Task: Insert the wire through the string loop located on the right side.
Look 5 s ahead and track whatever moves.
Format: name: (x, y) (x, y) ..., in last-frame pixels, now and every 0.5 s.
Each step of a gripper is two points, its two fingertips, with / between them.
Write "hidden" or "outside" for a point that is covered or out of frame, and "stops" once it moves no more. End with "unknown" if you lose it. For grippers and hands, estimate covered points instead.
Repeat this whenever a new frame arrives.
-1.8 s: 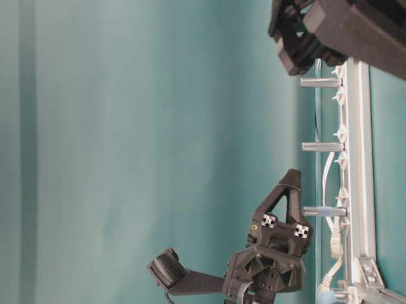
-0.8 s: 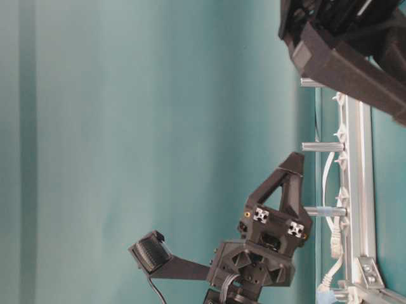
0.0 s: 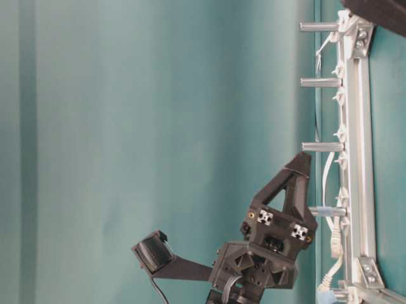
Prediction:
robot's left gripper: (274, 168)/(283, 151) (275, 168)/(284, 152) (275, 169)/(285, 152) (275, 169)/(285, 152) (278, 170)/(288, 154) (280, 170)/(290, 154) (279, 170)/(289, 154) (279, 170)/(289, 154) (286, 172)/(297, 157) (285, 174)/(296, 158) (282, 172)/(292, 156)

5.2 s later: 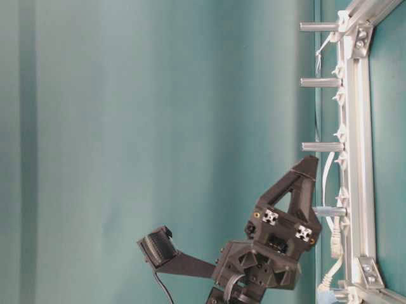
robot's left gripper: (280, 171)/(290, 154) (278, 169)/(287, 152) (275, 167)/(284, 150) stops

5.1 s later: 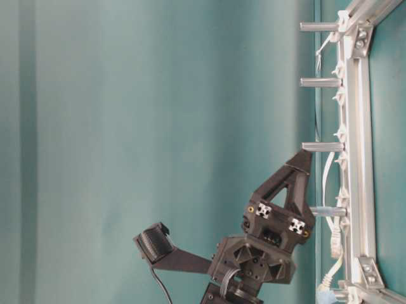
robot's left gripper: (276, 167)/(284, 149) (284, 162)/(293, 146) (336, 161)/(346, 147) (370, 164)/(381, 154) outside outside outside outside outside outside (398, 21)/outside

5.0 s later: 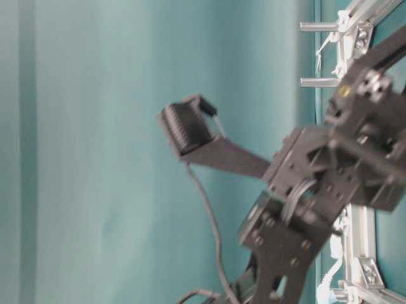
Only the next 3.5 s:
robot's left gripper: (398, 21)/outside (393, 100)/(404, 92) (382, 185)/(391, 186) outside outside outside outside outside

